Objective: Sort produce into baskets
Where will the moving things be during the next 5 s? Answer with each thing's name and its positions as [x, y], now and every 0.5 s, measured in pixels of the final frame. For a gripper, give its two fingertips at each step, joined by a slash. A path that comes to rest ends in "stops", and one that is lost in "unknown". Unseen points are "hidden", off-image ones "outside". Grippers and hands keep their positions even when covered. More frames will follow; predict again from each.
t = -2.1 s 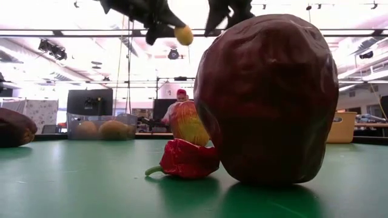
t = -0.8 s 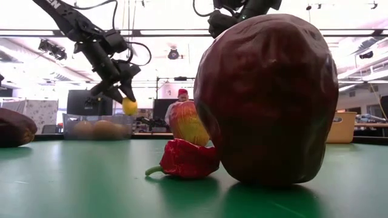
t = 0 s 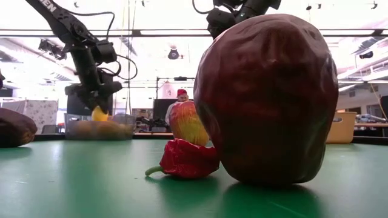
yellow lemon: [100, 114] [102, 114] [98, 120] [96, 123] stops
robot's left gripper: [98, 112]/[107, 112] [98, 112]/[109, 112] [93, 113]/[106, 113] [101, 104]/[114, 104] [113, 85]/[124, 80] [144, 60]/[151, 46] [186, 17]/outside [188, 28]/outside [164, 57]/[169, 29] [137, 74]/[140, 46] [141, 66]/[148, 33]
robot's right gripper: [209, 66]/[218, 75] [208, 65]/[217, 75] [207, 62]/[216, 74] [209, 61]/[219, 74] [185, 45]/[196, 61] [204, 29]/[213, 44] outside/[261, 24] [295, 33]/[294, 61] [206, 46]/[216, 67] [190, 77]/[198, 88] [181, 95]/[184, 100]

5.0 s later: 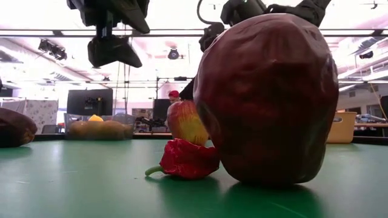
robot's left gripper: [141, 66]/[148, 33] [141, 65]/[149, 32] [142, 65]/[150, 33] [148, 68]/[158, 38] [146, 26]/[146, 1] [159, 32]/[161, 14] [170, 52]/[175, 36] [169, 57]/[174, 42] [167, 57]/[173, 41] [158, 52]/[163, 36] [111, 55]/[114, 42]
robot's right gripper: [181, 95]/[184, 100] [180, 95]/[181, 97] [179, 91]/[180, 91] [185, 64]/[185, 64] [218, 40]/[218, 40] [245, 49]/[246, 49] [293, 84]/[293, 84] [303, 111]/[304, 111] [299, 114]/[304, 114] [289, 102]/[299, 104] [258, 53]/[263, 61]

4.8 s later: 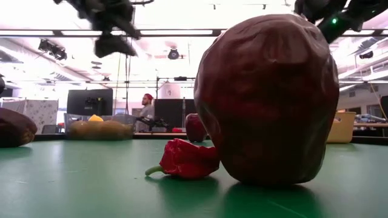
dark brownish-red fruit: [13, 128] [13, 128] [13, 128] [10, 128] [4, 128] [58, 106] [145, 66] [190, 17] [195, 17] [198, 16] hidden
robot's left gripper: [133, 55]/[138, 40] [86, 72]/[90, 58] [32, 92]/[32, 77] [23, 118]/[24, 111] outside [37, 125]/[34, 124] [167, 54]/[170, 44] [194, 12]/outside [194, 14]/outside [204, 18]/[206, 4] [190, 31]/[193, 19]
robot's right gripper: [271, 71]/[279, 77] [240, 43]/[243, 54] [226, 46]/[229, 58] [221, 42]/[224, 54] [221, 42]/[224, 55] [222, 44]/[225, 56] [214, 31]/[215, 48] outside/[204, 32] outside/[197, 23] [197, 4]/[199, 25] [209, 45]/[214, 61]

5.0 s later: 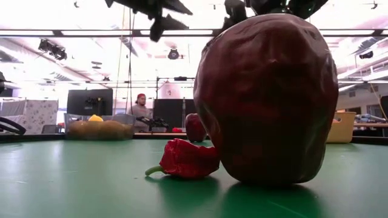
dark red apple: [196, 128] [196, 128] [196, 128] [196, 128] [196, 128] [195, 128] [196, 92] [196, 54] [197, 20] [201, 12] [204, 15]
robot's left gripper: [190, 29]/[193, 17] [186, 37]/[190, 26] [181, 74]/[186, 66] [201, 101]/[207, 94] [197, 121]/[208, 113] [193, 123]/[202, 118] [203, 82]/[209, 68] [195, 40]/[198, 20] [198, 27]/[196, 2] [202, 19]/outside [208, 22]/outside
robot's right gripper: [207, 43]/[213, 60] [247, 83]/[257, 88] [282, 103]/[296, 102] [286, 104]/[301, 101] [275, 99]/[289, 99] [271, 98]/[285, 99] [235, 67]/[243, 81] [209, 5]/[211, 27] [205, 1]/[208, 24] outside/[206, 21] outside/[206, 21]

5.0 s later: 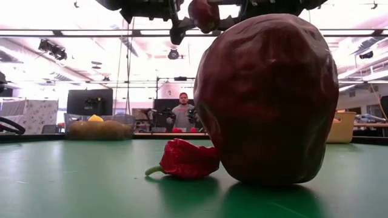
dark red apple: [204, 15] [206, 29] [208, 38] hidden hidden hidden hidden hidden hidden hidden hidden
robot's left gripper: [208, 22]/outside [200, 41]/[203, 14] [194, 46]/[198, 21] [181, 65]/[186, 51] [173, 71]/[176, 57] [162, 78]/[164, 63] [151, 69]/[153, 54] [144, 77]/[146, 64] [148, 76]/[151, 64] [148, 75]/[150, 62] [164, 55]/[162, 43]
robot's right gripper: outside/[206, 21] [206, 18]/[209, 36] [212, 32]/[216, 47] [220, 44]/[225, 58] [237, 69]/[244, 79] [261, 84]/[270, 91] [292, 93]/[307, 97] [297, 98]/[314, 103] [292, 103]/[310, 106] [276, 95]/[299, 103] [236, 67]/[254, 83]

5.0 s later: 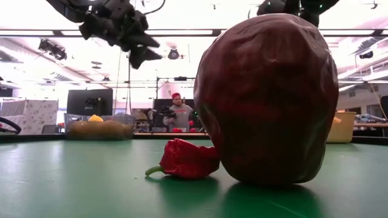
wrinkled dark red fruit: [267, 99] [267, 99] [267, 99] [267, 99] [269, 100] [271, 101] [290, 87] [266, 44] [224, 19] [213, 30] [212, 38]
robot's left gripper: [162, 57]/[160, 45] [193, 20]/[189, 3] [201, 16]/outside [218, 17]/outside [265, 51]/outside [286, 106]/[264, 57] [291, 95]/[297, 43] [266, 70]/[271, 18] [227, 26]/outside [214, 35]/[217, 13] [212, 41]/[216, 24]
robot's right gripper: [237, 69]/[255, 85] [240, 39]/[253, 64] [285, 7]/[283, 47] [290, 16]/[288, 52] [298, 16]/[299, 54] [321, 5]/[319, 49] [323, 4]/[321, 48] [331, 12]/[329, 53] outside/[278, 29] [222, 7]/[238, 45] [211, 12]/[223, 47]

